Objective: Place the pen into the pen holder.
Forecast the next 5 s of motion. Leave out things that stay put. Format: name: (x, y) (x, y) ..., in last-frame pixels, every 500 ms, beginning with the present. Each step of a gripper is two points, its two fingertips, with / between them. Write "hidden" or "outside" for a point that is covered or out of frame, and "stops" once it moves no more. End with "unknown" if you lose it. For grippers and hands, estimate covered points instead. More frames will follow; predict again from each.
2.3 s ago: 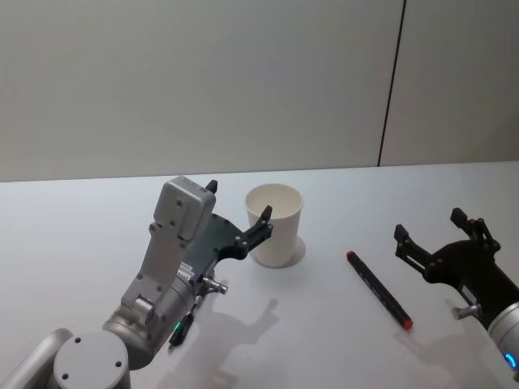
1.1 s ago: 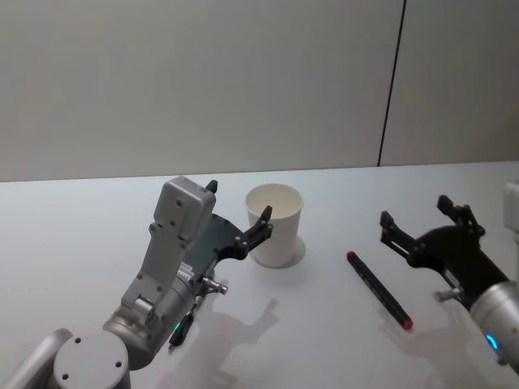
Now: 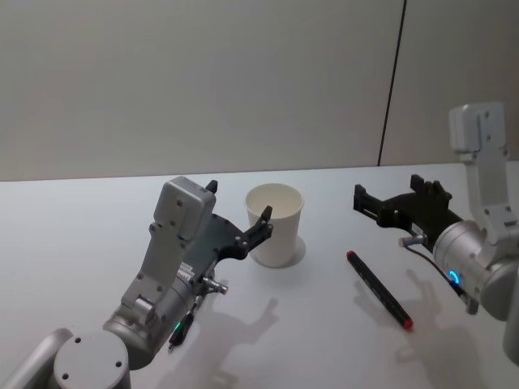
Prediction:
black marker with red ends: (379, 290) (379, 290) (379, 290) (379, 290) (379, 290) (379, 290) (379, 290) (379, 290) (381, 282) (382, 275) (377, 247)
robot's right gripper: (358, 193)/(412, 182) (366, 221)/(418, 214) (381, 243)/(433, 239) (386, 263)/(437, 258) (373, 278)/(422, 270) (360, 287)/(406, 278) (354, 289)/(398, 279) (362, 289)/(388, 284) (375, 290)/(383, 288) (378, 278)/(386, 276) (373, 248)/(382, 245)

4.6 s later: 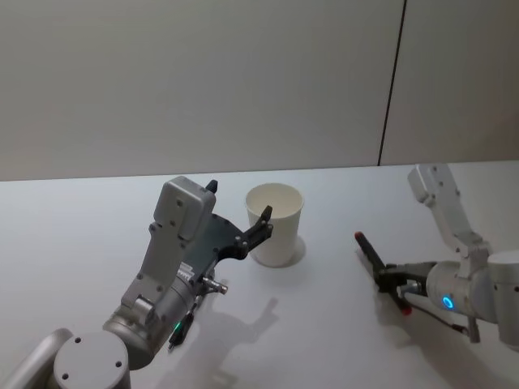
black marker with red ends: (383, 273) (375, 240) (358, 202) (337, 161) (318, 128) (305, 121) (293, 115) (277, 129) (264, 144) (261, 195) (273, 232)
robot's right gripper: (378, 273)/(387, 271) (371, 242)/(380, 239) (355, 208)/(365, 203) (335, 170)/(345, 164) (314, 131)/(323, 125) (301, 118)/(310, 111) (288, 124)/(297, 117) (275, 136)/(283, 130) (262, 154)/(270, 147) (255, 164)/(269, 152) (247, 174)/(280, 146)

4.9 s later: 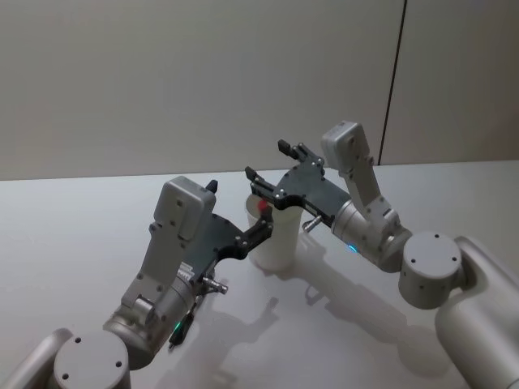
robot's left gripper: (213, 187)/(265, 213) (213, 187)/(265, 213) (213, 187)/(265, 213) (213, 187)/(265, 213) (213, 187)/(265, 213) (213, 187)/(265, 213) (213, 187)/(264, 214) (201, 196)/(253, 220) (184, 212)/(233, 236) (173, 230)/(222, 252) (169, 245)/(217, 264)
robot's right gripper: (248, 172)/(278, 147) (248, 173)/(287, 141) (269, 157)/(312, 124) (308, 143)/(358, 115) (351, 153)/(408, 129) (371, 162)/(431, 141) (378, 165)/(439, 145) stops

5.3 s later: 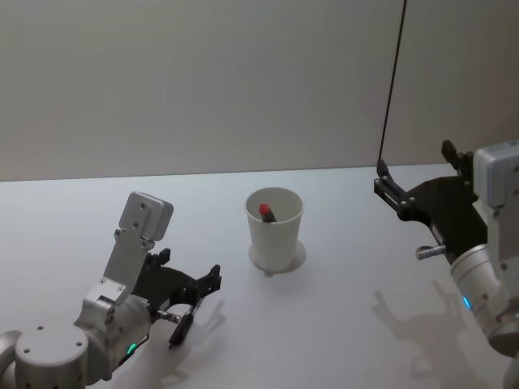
black and silver pen: (192, 310) (192, 310) (192, 310) (192, 310) (192, 310) (197, 310) (200, 310) (197, 289) (192, 254) (187, 218) (196, 194)
robot's left gripper: (166, 257)/(213, 275) (161, 278)/(208, 293) (163, 293)/(209, 308) (176, 303)/(206, 312) (181, 307)/(206, 315) (189, 308)/(205, 313) (194, 309)/(201, 311) (196, 299)/(203, 301) (191, 262)/(198, 264) (179, 219)/(187, 221) (175, 182)/(184, 184)

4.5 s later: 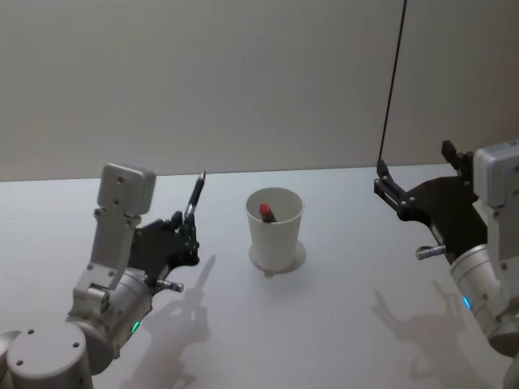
black and silver pen: (187, 218) (196, 194) (205, 171) (233, 184) (262, 216) (272, 234) (276, 240) stops
robot's left gripper: (179, 219)/(187, 221) (175, 182)/(184, 184) (193, 171)/(201, 174) (225, 187)/(232, 192) (255, 217)/(261, 225) (265, 233)/(270, 241) (268, 237)/(273, 246) stops
robot's right gripper: (381, 167)/(442, 147) (381, 167)/(442, 147) (381, 167)/(442, 147) (381, 167)/(442, 147) (381, 167)/(442, 147) (381, 167)/(442, 147) (367, 176)/(426, 154) (350, 202)/(405, 175) (335, 230)/(383, 196) (316, 244)/(357, 204) (305, 236)/(341, 199)

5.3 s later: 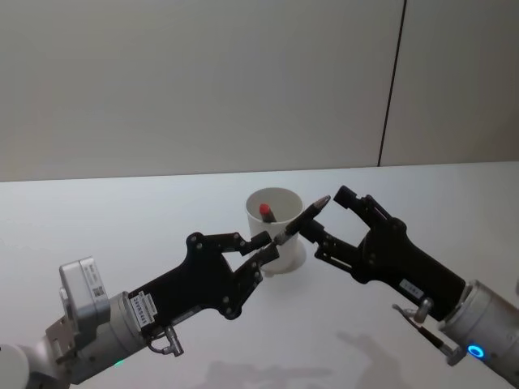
black and silver pen: (277, 241) (277, 241) (277, 241) (277, 242) (277, 243) (275, 246) (275, 246) (277, 246) (292, 233) (316, 210) (335, 177)
robot's left gripper: (269, 239)/(274, 248) (269, 239)/(274, 248) (269, 239)/(274, 248) (269, 239)/(274, 248) (269, 239)/(274, 249) (269, 238)/(276, 250) (264, 221)/(287, 263) (257, 212)/(292, 275) stops
robot's right gripper: (304, 225)/(338, 193) (293, 219)/(321, 193) (278, 219)/(293, 204) (274, 224)/(278, 219) (272, 226)/(276, 221) (269, 229)/(273, 225) (270, 230)/(274, 225) (271, 229)/(276, 224) (286, 217)/(291, 212) (308, 195)/(315, 191) (327, 161)/(335, 157)

